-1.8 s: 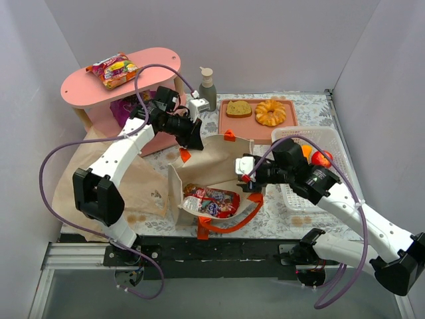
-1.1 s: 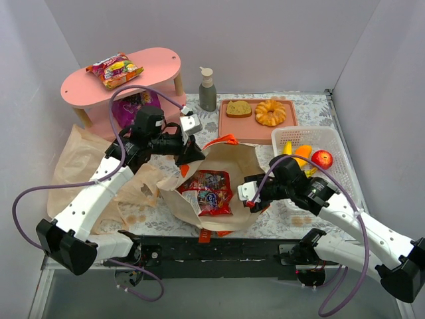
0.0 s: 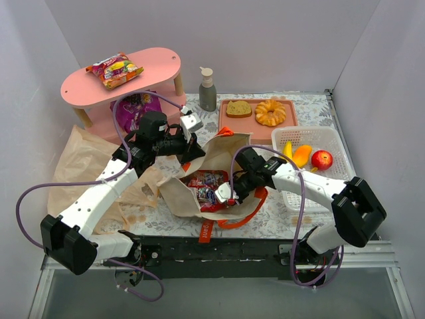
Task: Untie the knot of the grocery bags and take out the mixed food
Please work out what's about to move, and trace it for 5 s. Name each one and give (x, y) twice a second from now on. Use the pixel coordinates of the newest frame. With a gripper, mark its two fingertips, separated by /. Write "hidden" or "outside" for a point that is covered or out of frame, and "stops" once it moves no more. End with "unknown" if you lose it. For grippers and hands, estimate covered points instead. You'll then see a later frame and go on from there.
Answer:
red snack packet: (208, 190) (207, 186) (208, 186) (210, 186) (218, 176) (226, 166) (235, 136) (245, 106) (229, 103) (217, 106) (224, 113)
beige tote bag with orange handles: (211, 179) (209, 173) (209, 173) (210, 176) (214, 177) (218, 178) (224, 173) (230, 168) stops
robot's left gripper: (206, 153)/(206, 154) (203, 153)/(204, 154) (200, 151)/(200, 152) (204, 157)/(204, 158) (201, 156)/(202, 157) (205, 154)/(205, 154) (221, 146)/(221, 146) (222, 137)/(231, 144) (188, 114)/(208, 128) (169, 105)/(194, 116) (184, 111)/(203, 132)
robot's right gripper: (223, 202)/(220, 197) (221, 168)/(221, 168) (227, 193)/(217, 174) (216, 199)/(207, 187) (219, 174)/(219, 174) (228, 138)/(228, 138) (246, 82)/(246, 82) (254, 68)/(254, 68) (223, 73)/(223, 73) (213, 79)/(213, 79) (217, 86)/(217, 86)

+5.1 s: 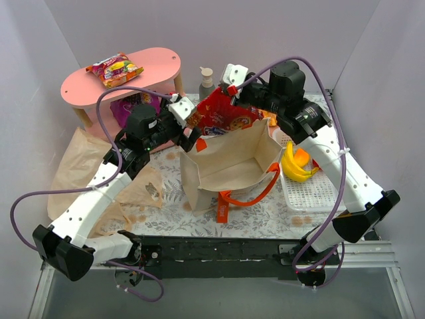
red snack packet: (224, 114) (224, 120) (225, 124) (222, 125) (222, 125) (223, 127) (212, 126) (190, 124) (174, 133) (164, 136) (156, 142)
robot's left gripper: (185, 112)/(203, 133) (192, 109)/(208, 132) (196, 113)/(207, 130) (188, 131)/(190, 134) (172, 112)/(191, 135) (206, 125)/(211, 139) (208, 132)/(208, 133) (179, 123)/(179, 124) (165, 142)/(165, 143) (161, 134)/(162, 134) (151, 136)/(151, 137)
robot's right gripper: (217, 86)/(217, 86) (217, 96)/(217, 96) (218, 101)/(218, 101) (217, 102)/(217, 102) (221, 99)/(221, 99) (215, 102)/(215, 102) (215, 105)/(219, 93) (234, 75)/(252, 57) (233, 78)/(250, 61) (233, 83)/(249, 66) (234, 84)/(250, 66)

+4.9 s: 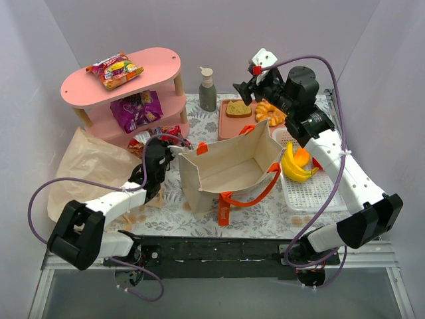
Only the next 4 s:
red snack packet: (157, 142) (148, 147) (147, 148) (148, 143) (149, 140) (151, 138) (151, 138) hidden (152, 138)
tan plastic grocery bag: (102, 181) (101, 185) (100, 189) (99, 190) (99, 190) (99, 190) (100, 189) (101, 187) (102, 186)
robot's left gripper: (152, 137)/(153, 138) (145, 146)/(146, 147) (152, 157)/(152, 158) (152, 150)/(153, 151) (153, 138)/(153, 139) (150, 138)/(154, 144) (149, 151)/(158, 165) (162, 134)/(175, 152) (181, 116)/(199, 136)
robot's right gripper: (234, 83)/(250, 66) (231, 85)/(246, 68) (229, 88)/(243, 71) (226, 92)/(240, 76) (226, 100)/(238, 84) (226, 101)/(239, 85) (224, 99)/(237, 83) (219, 94)/(231, 78) (242, 104)/(261, 96)

